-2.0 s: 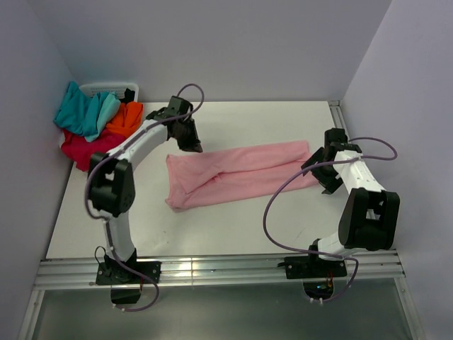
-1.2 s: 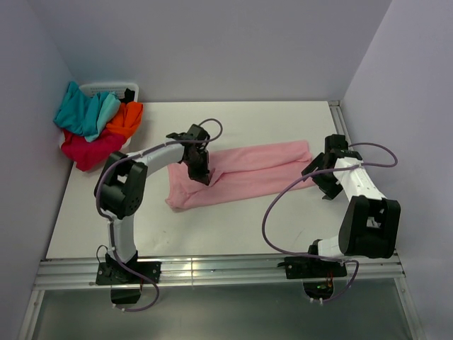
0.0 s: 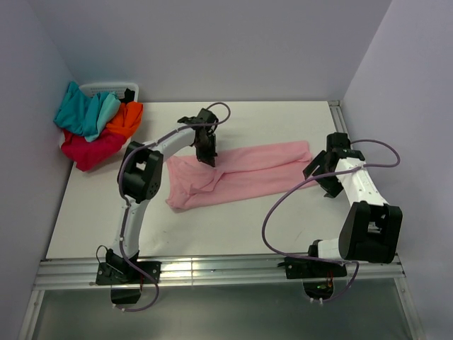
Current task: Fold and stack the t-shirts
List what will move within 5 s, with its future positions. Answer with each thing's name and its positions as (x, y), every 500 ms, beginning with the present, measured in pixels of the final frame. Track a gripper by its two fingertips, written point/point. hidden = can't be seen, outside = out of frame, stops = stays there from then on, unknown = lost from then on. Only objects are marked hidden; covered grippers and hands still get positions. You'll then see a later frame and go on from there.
pink t-shirt: (237, 174) (237, 184) (238, 194) (238, 195) (238, 195) (239, 195) (240, 196) (242, 199) (238, 186) (213, 187) (205, 189)
robot's left gripper: (215, 166)/(215, 166) (215, 185)/(215, 185) (220, 202)/(220, 202) (218, 196)/(218, 196) (231, 212)/(231, 212) (222, 193)/(222, 193) (202, 194)/(202, 194) (203, 205)/(203, 205) (218, 158)/(218, 158) (220, 121)/(231, 114) (190, 83)/(204, 74)
robot's right gripper: (308, 179)/(325, 194) (306, 182)/(324, 197) (306, 182)/(323, 197) (305, 180)/(322, 195) (305, 179)/(322, 193) (305, 172)/(321, 185) (290, 157)/(299, 163) (287, 169)/(287, 169) (270, 201)/(270, 201) (206, 222)/(218, 219) (202, 175)/(210, 174)

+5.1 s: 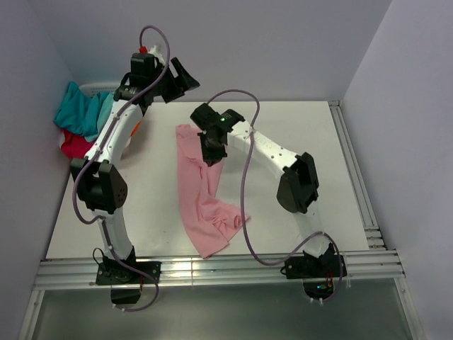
pink t-shirt: (205, 190) (207, 187) (219, 174) (226, 164) (226, 164) (225, 165) (227, 166) (233, 169) stops
robot's left gripper: (185, 94)/(199, 85) (177, 144)/(193, 136) (174, 155)/(192, 147) (185, 161)/(203, 156) (189, 175)/(207, 171) (186, 179)/(204, 175) (185, 185)/(202, 181) (196, 200)/(212, 198) (192, 229)/(207, 229) (199, 225)/(213, 225) (212, 229)/(214, 229)
robot's right gripper: (209, 165)/(209, 165) (218, 160)/(218, 160) (234, 140)/(234, 140) (248, 131)/(256, 135) (259, 196)/(267, 200) (249, 208)/(252, 209) (256, 210)/(256, 210) (255, 224)/(275, 231) (256, 226)/(275, 231) (257, 228)/(275, 233) (264, 232)/(264, 232)

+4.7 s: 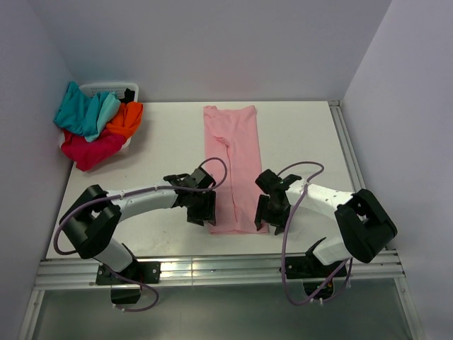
pink t-shirt: (234, 170) (234, 169) (234, 163) (233, 153) (233, 147) (233, 147) (233, 147) (232, 146) (232, 146) (235, 151) (231, 153)
robot's left gripper: (204, 224)/(215, 224) (213, 230)/(213, 230) (218, 207)/(218, 207) (206, 163)/(206, 163) (189, 150)/(208, 142) (196, 185)/(217, 178) (203, 185)/(223, 177) (208, 185)/(223, 178) (219, 186)/(219, 186) (213, 187)/(213, 187) (211, 185)/(211, 185)
robot's right gripper: (258, 229)/(274, 233) (263, 232)/(263, 232) (261, 206)/(261, 206) (259, 163)/(259, 163) (255, 155)/(277, 159) (258, 181)/(278, 187) (254, 179)/(272, 184) (258, 180)/(263, 181) (259, 180)/(259, 180) (264, 190)/(264, 190) (263, 179)/(263, 179)

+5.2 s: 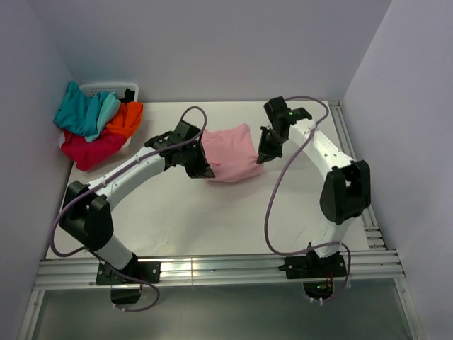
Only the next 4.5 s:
pink t-shirt: (230, 154) (228, 141) (228, 140) (228, 140) (231, 134) (295, 125) (311, 123) stops
robot's left gripper: (213, 176)/(213, 176) (188, 132)/(203, 118) (182, 140)/(198, 125) (178, 154)/(196, 139) (174, 156)/(193, 143) (179, 161)/(199, 149) (183, 161)/(203, 151) (177, 145)/(199, 137) (176, 140)/(198, 132) (175, 137)/(197, 130)
robot's right gripper: (259, 162)/(259, 162) (245, 121)/(262, 131) (248, 135)/(265, 145) (251, 147)/(263, 153) (261, 138)/(261, 138) (324, 143)/(327, 147) (314, 124)/(329, 139) (300, 132)/(323, 144) (302, 138)/(327, 147) (310, 133)/(335, 143)

